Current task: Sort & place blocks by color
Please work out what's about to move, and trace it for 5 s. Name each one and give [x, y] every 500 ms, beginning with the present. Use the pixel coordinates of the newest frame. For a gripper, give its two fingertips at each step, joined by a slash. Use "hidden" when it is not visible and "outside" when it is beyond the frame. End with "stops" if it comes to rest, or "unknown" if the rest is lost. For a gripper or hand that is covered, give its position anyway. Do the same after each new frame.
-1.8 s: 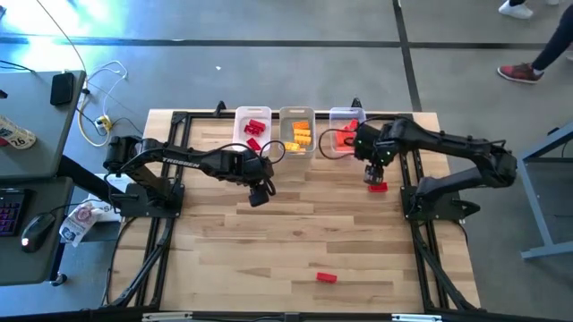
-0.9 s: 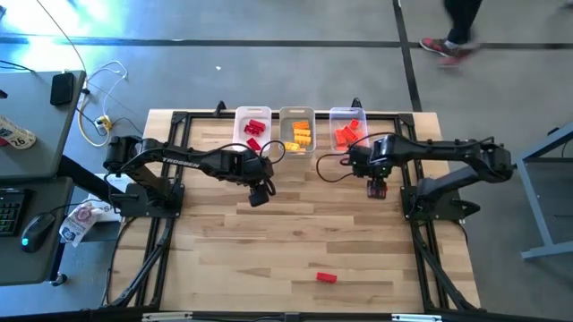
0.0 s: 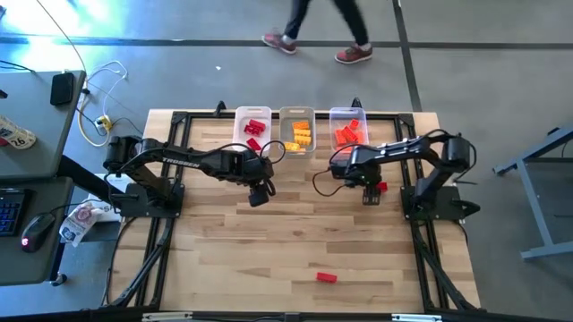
red block: [378, 187] [378, 187] [379, 187] [356, 182] [334, 176] [322, 176] [311, 176] [302, 175] [296, 169] hidden hidden
robot's left gripper: [262, 174]/[265, 186] [262, 174]/[265, 186] [262, 174]/[265, 186] [269, 172]/[271, 184] [281, 174]/[283, 186] [299, 176]/[300, 189] [306, 175]/[307, 188] [307, 172]/[308, 181] [299, 168]/[301, 174] [272, 141]/[275, 146] [256, 133]/[261, 138]
robot's right gripper: [376, 193]/[376, 181] [373, 192]/[373, 182] [373, 191]/[374, 185] [353, 185]/[355, 179] [330, 180]/[331, 174] [312, 183]/[312, 176] [307, 180]/[307, 173] [304, 179]/[304, 173] [304, 187]/[305, 172] [309, 200]/[309, 183] [313, 210]/[312, 194]

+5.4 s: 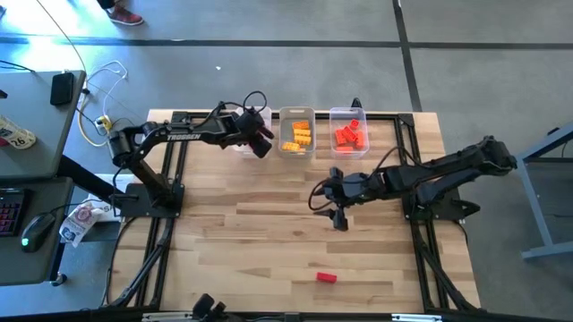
robot's left gripper: [254, 131]/[259, 136] [252, 131]/[260, 139] [253, 142]/[260, 150] [249, 139]/[257, 148] [244, 154]/[252, 163] stops
robot's right gripper: [314, 213]/[313, 196] [315, 219]/[315, 202] [315, 227]/[314, 209] [315, 230]/[313, 211] [318, 241]/[319, 223] [323, 267]/[324, 250] [327, 284]/[328, 266] [327, 284]/[328, 268] [324, 277]/[324, 273] [303, 249]/[304, 245] [289, 217]/[289, 213]

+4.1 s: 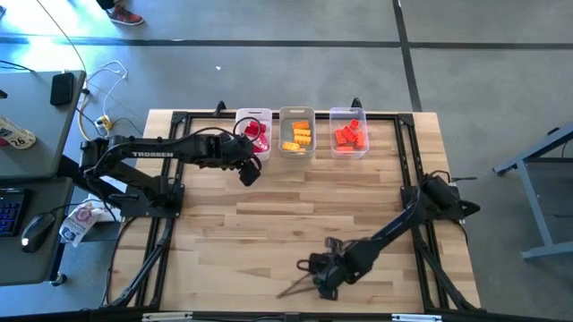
red block: hidden hidden hidden [279, 194] [274, 191] [268, 189] [268, 187] hidden hidden [254, 138] [254, 139]
robot's left gripper: [245, 154]/[252, 164] [245, 154]/[253, 164] [247, 153]/[252, 165] [260, 171]/[261, 184] [264, 183]/[263, 197] [272, 181]/[271, 194] [271, 184]/[270, 188] [263, 172]/[263, 176] [250, 138]/[251, 142] stops
robot's right gripper: [320, 273]/[320, 269] [300, 243]/[301, 239] [288, 212]/[288, 207] [283, 199]/[283, 194] [278, 194]/[278, 190] [271, 192]/[271, 188] [271, 192]/[272, 187] [273, 187]/[275, 175] stops

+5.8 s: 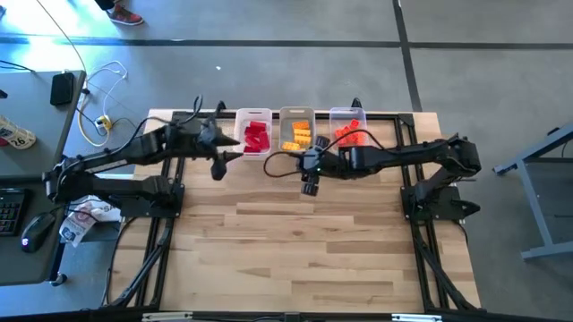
robot's left gripper: [241, 144]/[243, 153] [227, 154]/[230, 164] [220, 158]/[222, 167] [219, 162]/[221, 172] [221, 163]/[222, 173] [220, 167]/[222, 176] [220, 168]/[222, 176] [220, 167]/[222, 176] [220, 166]/[222, 175] [223, 163]/[225, 172] [225, 163]/[226, 173]
robot's right gripper: [297, 169]/[300, 158] [314, 169]/[319, 159] [329, 190]/[328, 179] [343, 191]/[342, 180] [354, 191]/[352, 180] stops

